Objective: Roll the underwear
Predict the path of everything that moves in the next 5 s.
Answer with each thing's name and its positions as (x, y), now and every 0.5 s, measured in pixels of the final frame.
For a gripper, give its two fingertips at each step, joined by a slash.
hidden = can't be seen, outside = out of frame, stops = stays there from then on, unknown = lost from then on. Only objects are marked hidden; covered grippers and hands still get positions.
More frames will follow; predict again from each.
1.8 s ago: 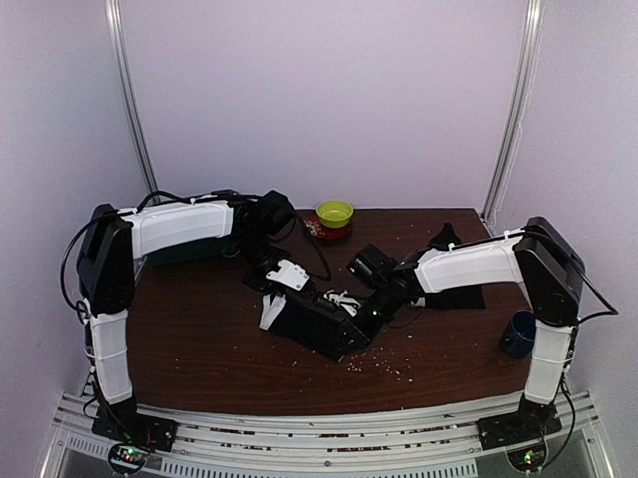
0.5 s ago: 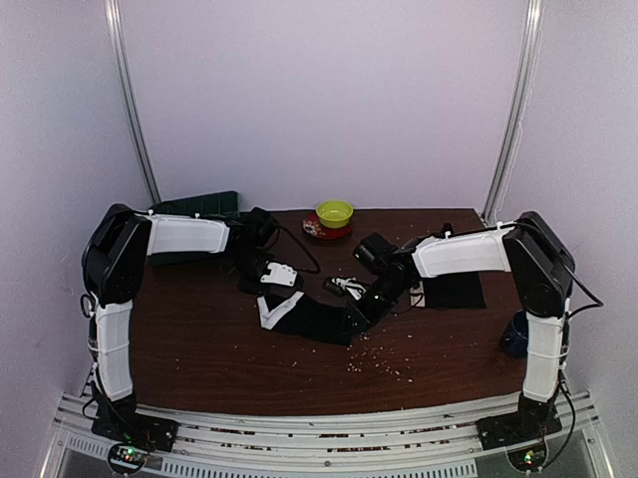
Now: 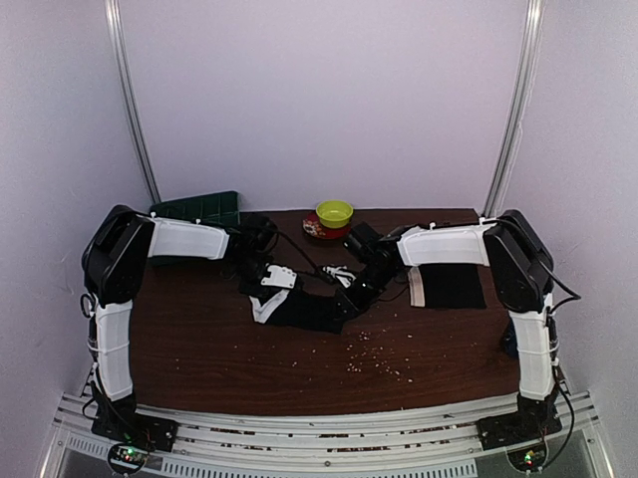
left gripper: (253, 296)/(260, 299) (247, 285)/(264, 285) (257, 279)/(277, 282) (263, 290)/(285, 292) (265, 303)/(286, 304) (266, 302)/(285, 305) (267, 300)/(282, 302) (269, 295)/(276, 296) (270, 292)/(275, 293) (269, 287)/(274, 288) (267, 283)/(272, 284)
right gripper: (335, 317)/(339, 320) (341, 317)/(345, 320) (332, 335)/(336, 338) (327, 344)/(331, 347) (326, 344)/(330, 347) (326, 345)/(330, 348) (326, 344)/(330, 347) (324, 338)/(329, 342) (319, 321)/(327, 329) (317, 317)/(324, 325) (318, 317)/(324, 323)

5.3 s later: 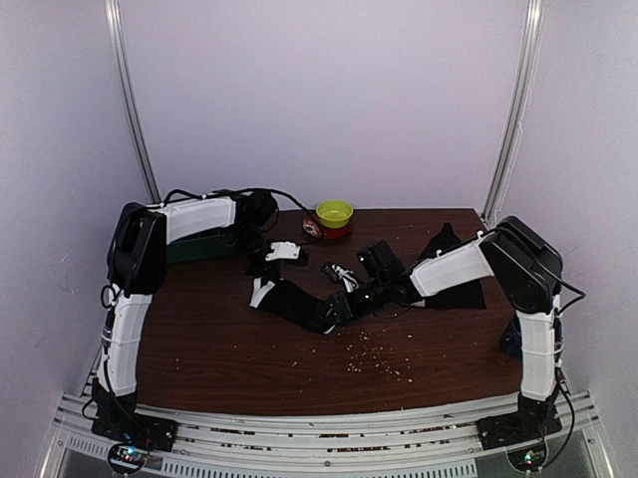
left gripper: (266, 282)/(271, 283) (262, 285)/(271, 285) (258, 285)/(270, 285) (252, 277)/(272, 276) (252, 275)/(276, 274) (260, 290)/(280, 287) (259, 291)/(277, 290) (251, 289)/(269, 288) (248, 298)/(264, 294) (248, 305)/(261, 300) (247, 288)/(262, 285)
right gripper: (319, 316)/(325, 322) (325, 313)/(330, 319) (330, 309)/(336, 316) (330, 299)/(337, 309) (319, 296)/(329, 306) (319, 303)/(326, 311) (321, 302)/(327, 309) (314, 302)/(321, 309) (312, 307)/(319, 314) (317, 312)/(323, 317) (319, 302)/(325, 308)

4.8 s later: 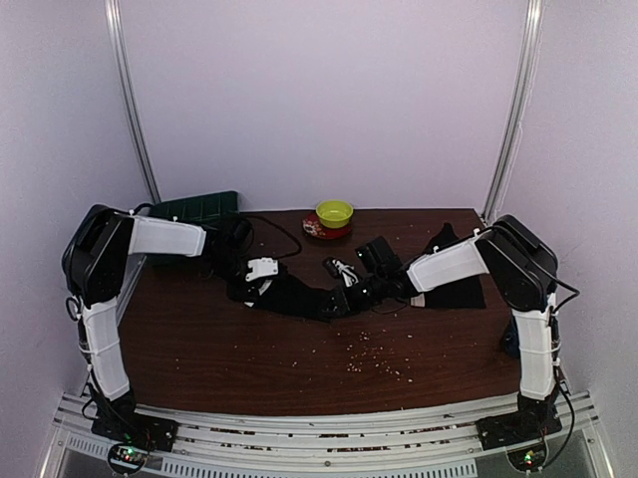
black underwear with white waistband: (291, 298) (291, 297) (291, 297) (294, 298) (295, 299) (295, 299) (296, 300) (302, 308) (326, 322) (322, 321) (319, 320)
left gripper: (246, 301)/(259, 297) (248, 272)/(266, 271) (258, 281)/(274, 278) (256, 271)/(276, 268) (252, 263)/(272, 259) (256, 278)/(270, 272) (260, 303)/(268, 297) (262, 328)/(266, 325) (287, 363)/(294, 352) (275, 342)/(277, 315) (271, 336)/(277, 302)
right gripper: (321, 310)/(326, 315) (317, 293)/(323, 300) (320, 292)/(326, 298) (323, 278)/(334, 285) (328, 283)/(341, 298) (340, 297)/(352, 318) (347, 300)/(359, 322) (348, 298)/(361, 320) (355, 298)/(367, 318) (341, 288)/(352, 309) (342, 276)/(353, 298)

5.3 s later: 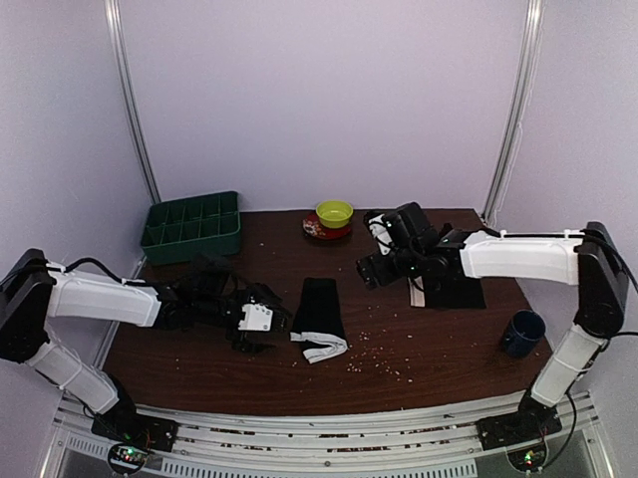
black underwear with white waistband: (319, 320) (319, 320) (321, 318) (320, 315) (318, 310) (318, 308) (317, 308) (315, 306) stops
left gripper: (275, 347)/(292, 318) (330, 363)/(323, 342) (346, 366)/(334, 348) (320, 350)/(320, 341) (304, 336)/(307, 332) (300, 333)/(303, 330) (297, 333)/(301, 330) (289, 336)/(292, 329) (281, 353)/(285, 327) (281, 372)/(282, 328) (303, 377)/(298, 335)
right gripper: (357, 265)/(369, 289) (370, 272)/(384, 298) (373, 273)/(387, 299) (360, 305)/(383, 330) (347, 338)/(373, 357) (334, 345)/(355, 362) (322, 344)/(334, 362) (315, 341)/(324, 357) (314, 336)/(322, 347) (313, 332)/(320, 338) (313, 332)/(320, 338)

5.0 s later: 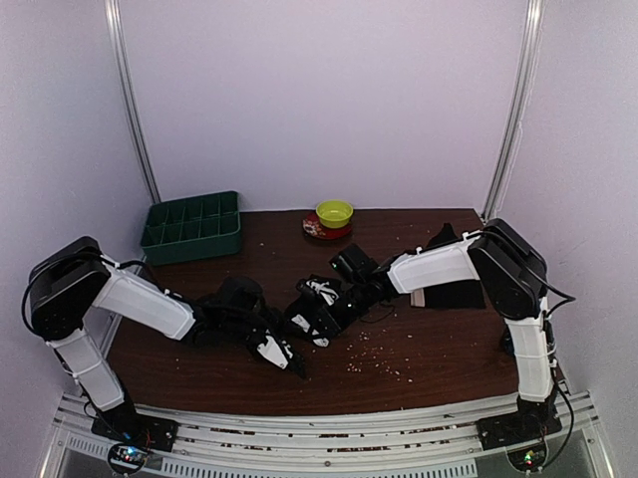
black underwear with white waistband: (312, 310) (314, 311) (319, 311) (328, 308) (330, 309) (330, 311) (329, 314) (327, 314) (322, 316) stops
left gripper: (305, 377)/(299, 336) (318, 370)/(308, 334) (330, 358)/(319, 334) (322, 338)/(322, 331) (314, 331)/(317, 328) (307, 328)/(312, 326) (305, 332)/(310, 330) (302, 332)/(307, 330) (290, 331)/(297, 328) (273, 343)/(286, 320) (297, 359)/(296, 324)
right gripper: (313, 332)/(320, 338) (315, 332)/(322, 338) (322, 328)/(330, 336) (347, 314)/(369, 331) (342, 324)/(365, 347) (326, 342)/(345, 367) (313, 342)/(326, 367) (314, 340)/(326, 362) (315, 343)/(328, 363) (319, 338)/(334, 351) (324, 336)/(335, 344)

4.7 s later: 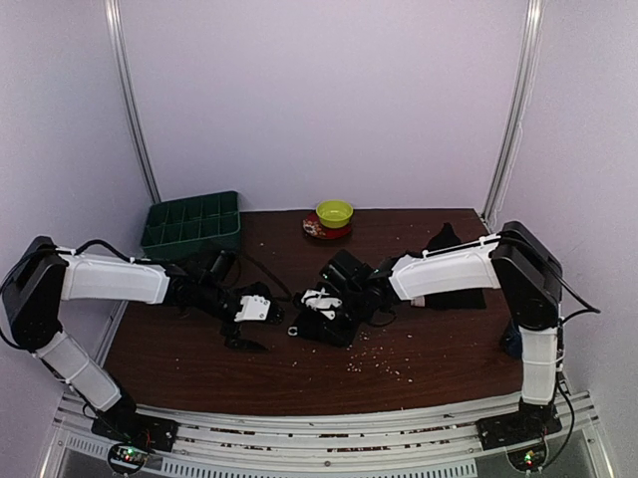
left gripper: (267, 350)/(282, 317) (313, 363)/(303, 329) (335, 361)/(325, 333) (332, 347)/(330, 332) (311, 332)/(315, 327) (302, 324)/(307, 321) (297, 322)/(302, 320) (293, 326)/(299, 324) (285, 331)/(292, 326) (272, 325)/(283, 306) (263, 298)/(272, 252)
right gripper: (321, 334)/(338, 345) (326, 338)/(333, 344) (329, 337)/(336, 342) (344, 329)/(355, 338) (356, 321)/(377, 338) (338, 334)/(356, 355) (321, 341)/(336, 364) (308, 340)/(320, 364) (308, 339)/(319, 358) (312, 336)/(323, 348) (322, 333)/(333, 340)

